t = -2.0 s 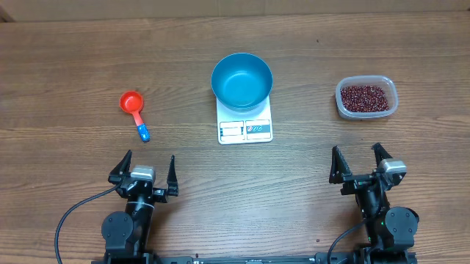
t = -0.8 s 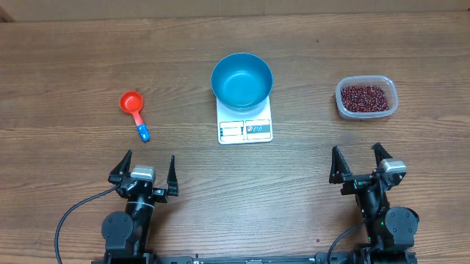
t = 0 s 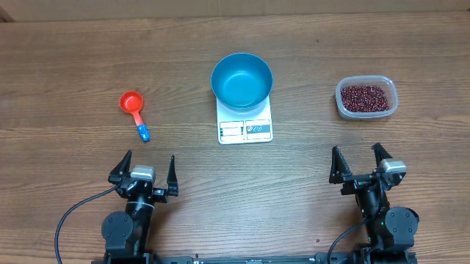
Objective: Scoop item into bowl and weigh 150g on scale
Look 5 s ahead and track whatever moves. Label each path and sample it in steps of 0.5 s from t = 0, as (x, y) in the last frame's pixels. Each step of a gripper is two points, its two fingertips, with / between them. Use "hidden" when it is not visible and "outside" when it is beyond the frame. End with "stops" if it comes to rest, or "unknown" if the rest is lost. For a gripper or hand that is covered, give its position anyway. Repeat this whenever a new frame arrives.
red scoop with blue handle: (135, 114) (135, 114) (135, 114) (135, 114) (135, 114) (135, 114) (135, 114) (135, 114) (135, 114) (135, 113) (145, 109)
robot's left gripper: (132, 152)/(172, 157) (132, 152)/(172, 157) (132, 152)/(172, 157) (129, 138)/(171, 145) (132, 120)/(173, 127) (143, 100)/(180, 105) (147, 91)/(182, 93) (106, 95)/(136, 86) (110, 108)/(131, 99) (116, 106)/(130, 101) (124, 102)/(124, 101)

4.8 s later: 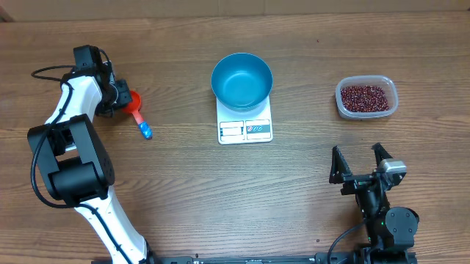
red scoop with blue handle: (136, 112) (159, 104) (183, 95) (204, 90) (220, 100) (240, 107) (251, 117) (247, 128) (248, 130) stops
robot's left gripper: (121, 103)/(125, 101) (124, 98)/(124, 98) (133, 60)/(133, 60) (189, 88)/(189, 88) (204, 98)/(204, 98) (225, 104)/(225, 103) (232, 123)/(232, 123) (226, 131)/(227, 131) (227, 134)/(227, 134) (228, 134)/(228, 134) (231, 136)/(231, 135)
robot's right gripper: (336, 148)/(374, 145) (336, 148)/(374, 145) (336, 148)/(374, 145) (330, 151)/(367, 144) (311, 167)/(338, 145) (302, 139)/(319, 117) (289, 120)/(294, 118) (256, 133)/(263, 134) (249, 137)/(255, 138) stops

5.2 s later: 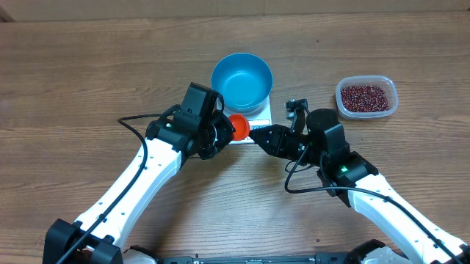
red scoop with blue handle: (252, 132) (254, 133) (262, 135) (275, 138) (285, 140) (319, 134) (337, 127) (336, 126) (336, 128) stops
robot's left gripper: (231, 136)/(231, 135) (230, 139)/(235, 134) (231, 132)/(232, 131) (228, 108)/(229, 108) (225, 109)/(226, 109) (223, 119)/(223, 119) (220, 130)/(220, 130) (254, 138)/(254, 138) (261, 129)/(261, 129) (256, 123)/(256, 123) (253, 123)/(254, 123)
robot's right gripper: (252, 134)/(254, 135) (253, 134)/(253, 134) (256, 136)/(256, 136) (276, 140)/(276, 140) (282, 142)/(282, 142) (318, 137)/(318, 137) (335, 130)/(335, 130) (332, 126)/(332, 126) (332, 128)/(332, 128) (332, 131)/(332, 131) (332, 133)/(332, 133)

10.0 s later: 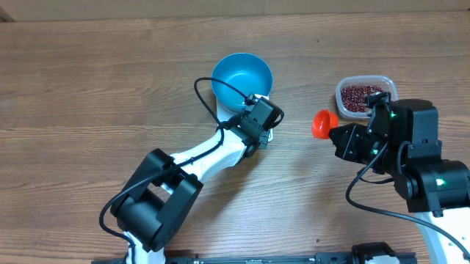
red scoop with blue handle: (336, 132) (336, 133) (336, 133) (336, 132) (336, 132) (337, 129) (337, 126) (337, 122) stops
robot's left gripper: (251, 127)/(251, 127) (251, 125)/(251, 125) (250, 126)/(250, 126) (250, 127)/(250, 127) (265, 130)/(265, 130) (226, 124)/(226, 124) (212, 148)/(214, 149) (201, 142)/(232, 161) (202, 147)/(231, 165) stops
robot's right gripper: (332, 133)/(332, 133) (332, 134)/(332, 134) (332, 134)/(332, 134) (332, 135)/(332, 135) (332, 133)/(332, 133) (335, 126)/(335, 126) (333, 124)/(333, 124) stops

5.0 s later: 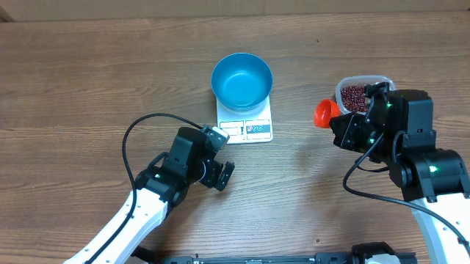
red scoop with blue handle: (337, 122) (337, 122) (337, 122) (337, 123) (338, 123) (339, 123) (347, 114) (381, 82) (395, 82) (392, 89) (386, 91)
robot's left gripper: (203, 149)/(232, 166) (204, 142)/(234, 160) (203, 135)/(235, 153) (204, 129)/(236, 148) stops
robot's right gripper: (333, 123)/(333, 123) (333, 123)/(333, 123) (332, 124)/(332, 124) (333, 124)/(333, 124) (333, 124)/(333, 124) (332, 124)/(332, 124) (345, 116)/(345, 116) (382, 80)/(382, 80) (398, 83)/(398, 83) (390, 92)/(390, 92) (381, 98)/(381, 98)

